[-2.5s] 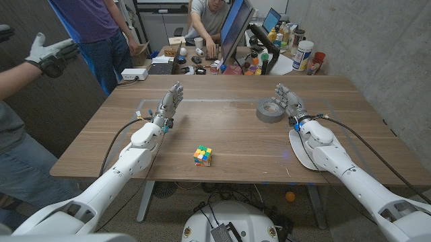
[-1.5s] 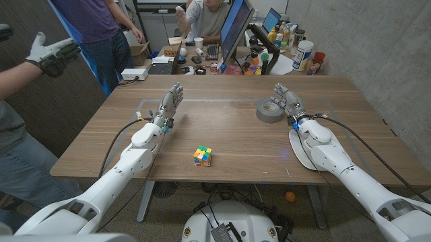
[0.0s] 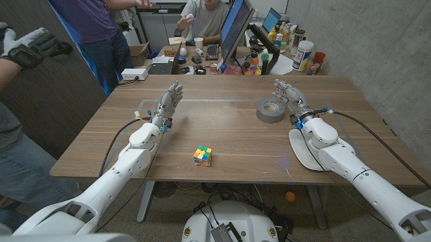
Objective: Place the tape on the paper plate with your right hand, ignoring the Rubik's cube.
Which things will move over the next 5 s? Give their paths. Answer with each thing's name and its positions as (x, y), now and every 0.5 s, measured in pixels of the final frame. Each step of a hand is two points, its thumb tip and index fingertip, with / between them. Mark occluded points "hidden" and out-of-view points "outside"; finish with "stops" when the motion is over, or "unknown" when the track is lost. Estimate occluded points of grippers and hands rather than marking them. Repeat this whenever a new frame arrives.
right robot hand: (272, 93)/(276, 80) (269, 92)/(267, 81) (259, 95)/(262, 85) (258, 101)/(262, 90) (259, 109)/(263, 95) (260, 116)/(264, 100) (263, 119)/(267, 103) (265, 122)/(269, 106) (266, 123)/(270, 107) (271, 123)/(272, 109) (270, 123)/(272, 109)

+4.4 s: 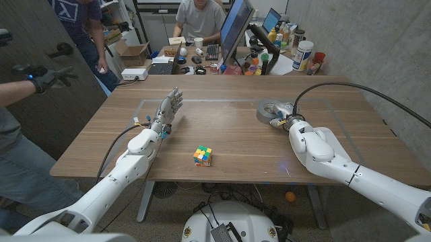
gray duct tape roll: (271, 112) (271, 112) (270, 111) (270, 108) (270, 104) (271, 101) (272, 98) (275, 96) (280, 96) (285, 97) (289, 100)
right robot hand: (271, 123)/(271, 109) (271, 124)/(272, 109) (269, 122)/(271, 107) (268, 119)/(270, 104) (268, 115)/(270, 101) (268, 112)/(270, 98) (269, 110)/(272, 95) (272, 109)/(275, 94) (277, 109)/(280, 93) (281, 110)/(286, 95) (286, 114)/(290, 98)

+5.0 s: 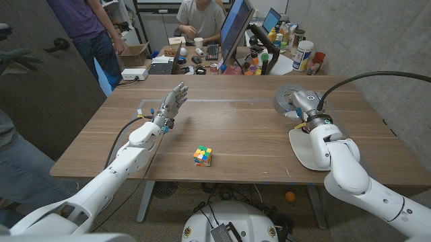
gray duct tape roll: (289, 100) (295, 105) (301, 110) (305, 117) (310, 125) (314, 132) (317, 137) (317, 141) stops
right robot hand: (286, 114)/(290, 98) (291, 119)/(296, 103) (295, 123)/(301, 108) (299, 129)/(305, 114) (303, 136)/(310, 122) (306, 143)/(315, 128) (309, 149)/(317, 134) (310, 153)/(318, 138) (310, 154)/(317, 138) (309, 153)/(315, 137) (308, 153)/(312, 137)

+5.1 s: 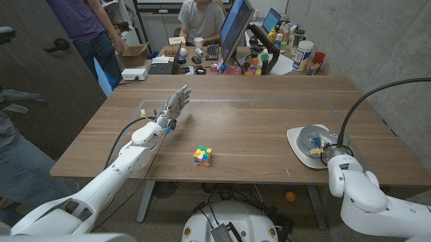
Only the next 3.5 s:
left robot hand: (179, 94)/(187, 85) (179, 94)/(186, 85) (179, 94)/(186, 85) (179, 94)/(186, 84) (179, 93)/(186, 83) (178, 92)/(185, 82) (172, 91)/(180, 81) (165, 89)/(173, 78)
right robot hand: (308, 153)/(312, 136) (308, 151)/(312, 135) (309, 150)/(313, 134) (309, 147)/(313, 131) (310, 143)/(312, 124) (307, 135)/(309, 115) (291, 114)/(296, 102) (275, 101)/(281, 92)

